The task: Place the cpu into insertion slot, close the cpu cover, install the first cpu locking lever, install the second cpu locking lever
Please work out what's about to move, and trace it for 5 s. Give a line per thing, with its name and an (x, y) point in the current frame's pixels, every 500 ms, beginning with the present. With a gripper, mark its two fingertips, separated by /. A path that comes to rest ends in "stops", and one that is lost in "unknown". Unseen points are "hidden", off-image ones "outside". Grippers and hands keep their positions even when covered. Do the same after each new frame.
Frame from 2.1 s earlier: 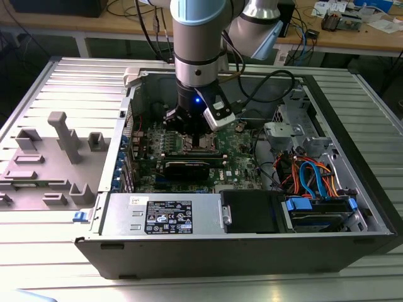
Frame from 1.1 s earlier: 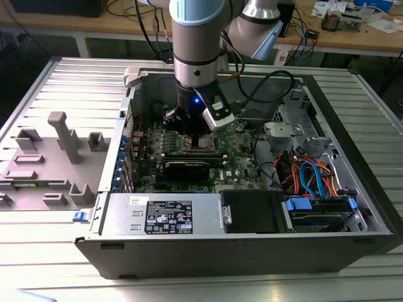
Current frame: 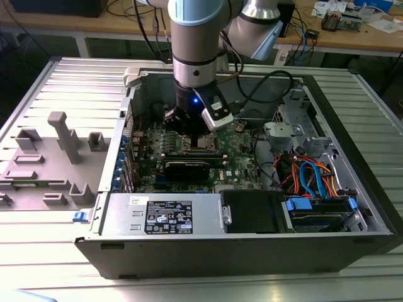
gripper: (195, 145)/(195, 145) (194, 146)/(194, 146) (194, 146)/(194, 146) (192, 146)/(192, 146) (190, 147)/(190, 147) (187, 149)/(187, 149) stops

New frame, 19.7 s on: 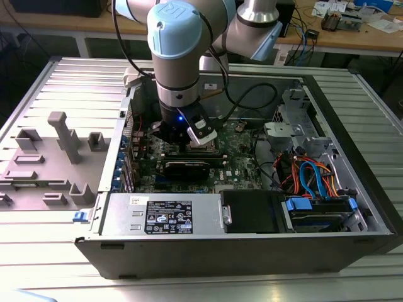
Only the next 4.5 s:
gripper: (183, 150)/(183, 150) (183, 150)/(183, 150) (183, 150)/(183, 150) (183, 150)/(182, 150) (183, 150)/(182, 150) (183, 150)/(182, 150) (182, 150)/(182, 150) (182, 150)/(182, 150) (182, 143)/(181, 143) (191, 141)/(191, 141)

